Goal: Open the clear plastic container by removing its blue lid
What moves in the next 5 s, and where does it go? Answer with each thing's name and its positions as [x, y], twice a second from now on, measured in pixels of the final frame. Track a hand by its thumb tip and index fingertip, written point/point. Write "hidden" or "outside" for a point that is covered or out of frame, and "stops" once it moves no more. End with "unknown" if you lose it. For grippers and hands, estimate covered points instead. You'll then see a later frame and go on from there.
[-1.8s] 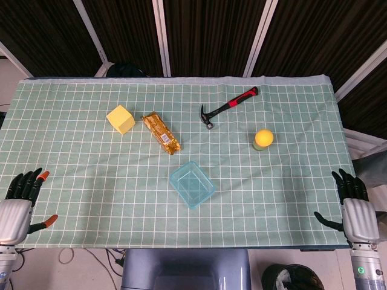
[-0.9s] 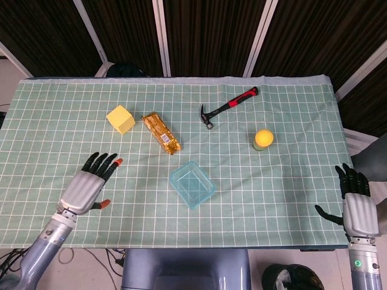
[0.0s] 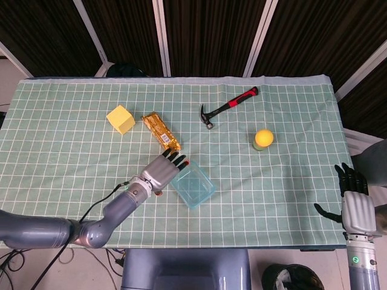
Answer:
blue translucent lid: [192, 185] [196, 184] [200, 183] [203, 182] [205, 182] [202, 182] [191, 186] [190, 190] [192, 189] [196, 191] [200, 195]
clear plastic container: [192, 186] [196, 185] [200, 184] [203, 184] [205, 183] [202, 183] [191, 187] [190, 191] [192, 191] [196, 192] [200, 196]
left robot hand: [160, 194]/[187, 163] [173, 195]/[201, 165] [181, 194]/[210, 164] [185, 194]/[214, 164] [188, 195]/[217, 164] [185, 194]/[212, 163] [174, 196]/[200, 163] [173, 201]/[198, 167] [176, 202]/[199, 166] [179, 204]/[200, 167] [184, 207]/[204, 171]
right robot hand: [315, 204]/[336, 166] [315, 204]/[336, 166] [315, 204]/[336, 166] [314, 204]/[336, 166] [314, 205]/[336, 167] [313, 205]/[335, 167] [299, 204]/[317, 164] [252, 204]/[264, 162] [227, 211]/[236, 169] [217, 221]/[227, 180] [213, 221]/[224, 181]

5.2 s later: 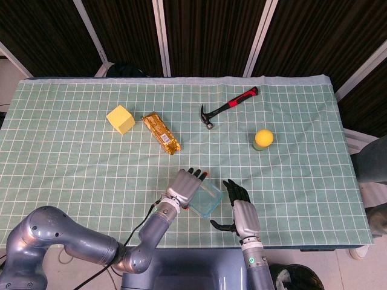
blue translucent lid: [202, 197] [207, 197] [207, 197] [208, 197] [209, 195] [211, 197] [213, 194] [214, 192] stops
clear plastic container: [202, 198] [206, 198] [207, 198] [207, 198] [207, 198] [209, 200] [207, 201] [204, 202] [198, 204] [193, 211] [187, 214]
left robot hand: [186, 209]/[206, 173] [190, 210]/[210, 173] [191, 210]/[211, 173] [191, 211]/[211, 174] [190, 212]/[211, 176] [191, 214]/[214, 178] [191, 213]/[216, 176] [189, 211]/[213, 173] [186, 207]/[209, 170] [178, 215]/[204, 177] [173, 216]/[199, 178]
right robot hand: [211, 221]/[223, 181] [212, 221]/[226, 181] [212, 219]/[227, 180] [213, 218]/[228, 178] [215, 213]/[232, 174] [218, 212]/[235, 174] [225, 205]/[230, 193] [226, 201]/[229, 195] [225, 196]/[229, 191] [221, 197]/[224, 192] [218, 188]/[221, 184]

